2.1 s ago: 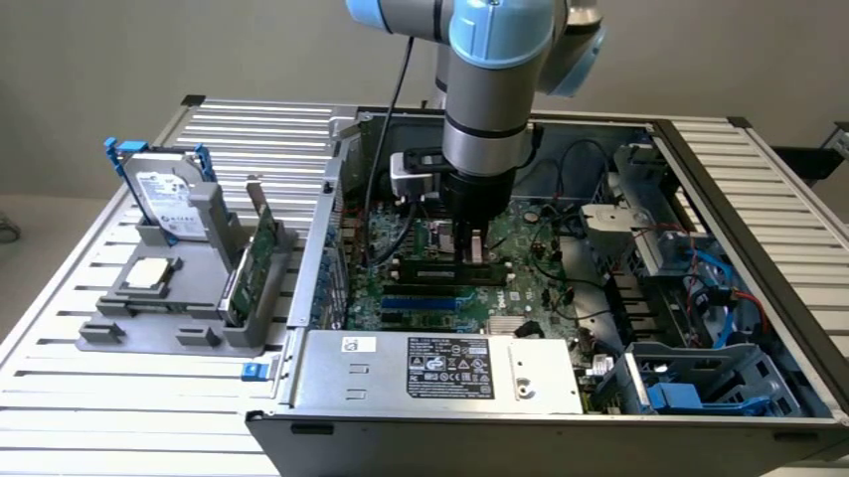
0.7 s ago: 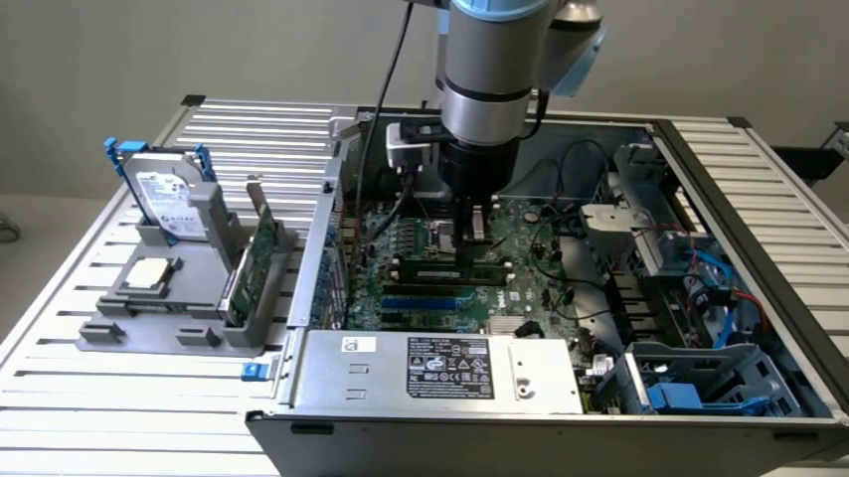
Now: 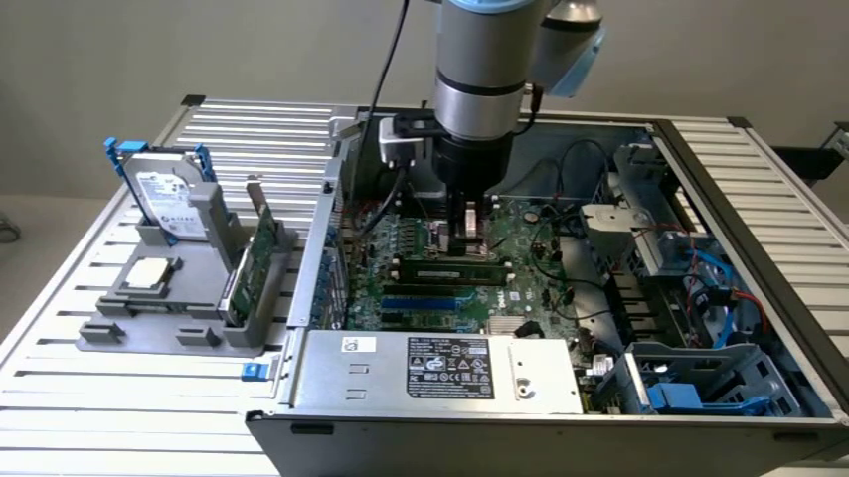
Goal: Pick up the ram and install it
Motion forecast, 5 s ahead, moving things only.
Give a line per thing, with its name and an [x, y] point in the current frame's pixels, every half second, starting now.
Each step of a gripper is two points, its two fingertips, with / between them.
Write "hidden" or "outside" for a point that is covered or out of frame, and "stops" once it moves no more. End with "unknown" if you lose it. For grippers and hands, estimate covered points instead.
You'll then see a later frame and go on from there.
gripper: [456, 248]/[457, 256] [454, 251]/[454, 252] [454, 251]/[454, 252] [454, 251]/[454, 252] [454, 252]/[454, 252] [452, 256]/[452, 256] [451, 258]/[451, 259] [450, 260]/[450, 260] [448, 261]/[448, 262] stops

